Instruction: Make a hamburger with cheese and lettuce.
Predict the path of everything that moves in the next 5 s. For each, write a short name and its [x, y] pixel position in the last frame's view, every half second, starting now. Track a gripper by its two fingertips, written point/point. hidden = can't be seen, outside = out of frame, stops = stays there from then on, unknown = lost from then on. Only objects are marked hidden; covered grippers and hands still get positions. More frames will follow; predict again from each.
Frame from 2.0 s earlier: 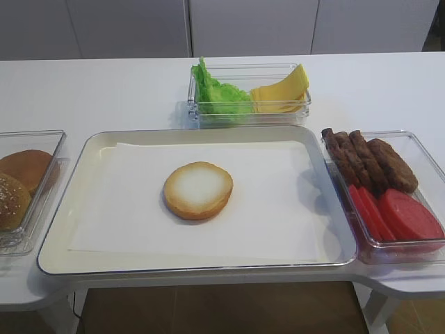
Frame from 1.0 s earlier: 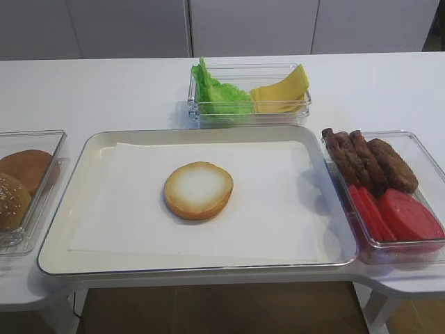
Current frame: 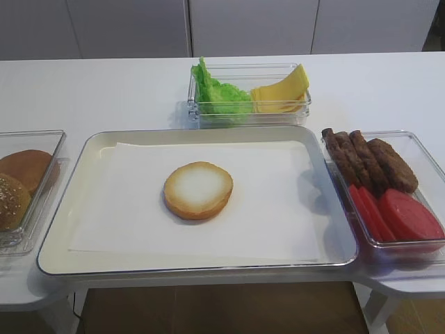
green lettuce leaf: [207, 89] [207, 89] [207, 89] [207, 89] [207, 89] [207, 89] [208, 90] [207, 78] [207, 45] [212, 53] [229, 120]
black robot gripper: outside outside [254, 6]/[286, 24] [211, 39]/[239, 52] [195, 60]/[221, 70] [200, 67]/[217, 74] [205, 72]/[210, 74] [205, 54]/[208, 55] [204, 12]/[209, 13] outside [221, 87]/[225, 89]

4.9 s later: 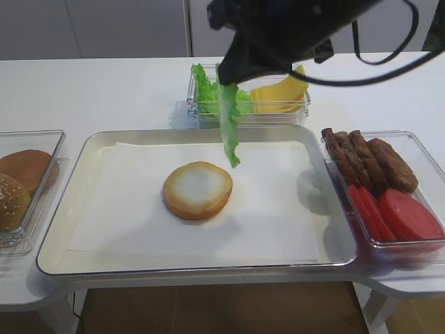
green lettuce leaf: [228, 117] [234, 138] [235, 153] [227, 166] [220, 180] [211, 188] [203, 191] [195, 192] stops
black robot gripper: [220, 83]/[224, 85] [227, 111]/[232, 112] [228, 129]/[232, 130] [206, 144]/[211, 146] [191, 156]/[195, 157] [180, 163]/[185, 164] [170, 163]/[186, 168] [161, 159]/[197, 169] [225, 161]/[268, 158] [360, 115]/[407, 114] outside

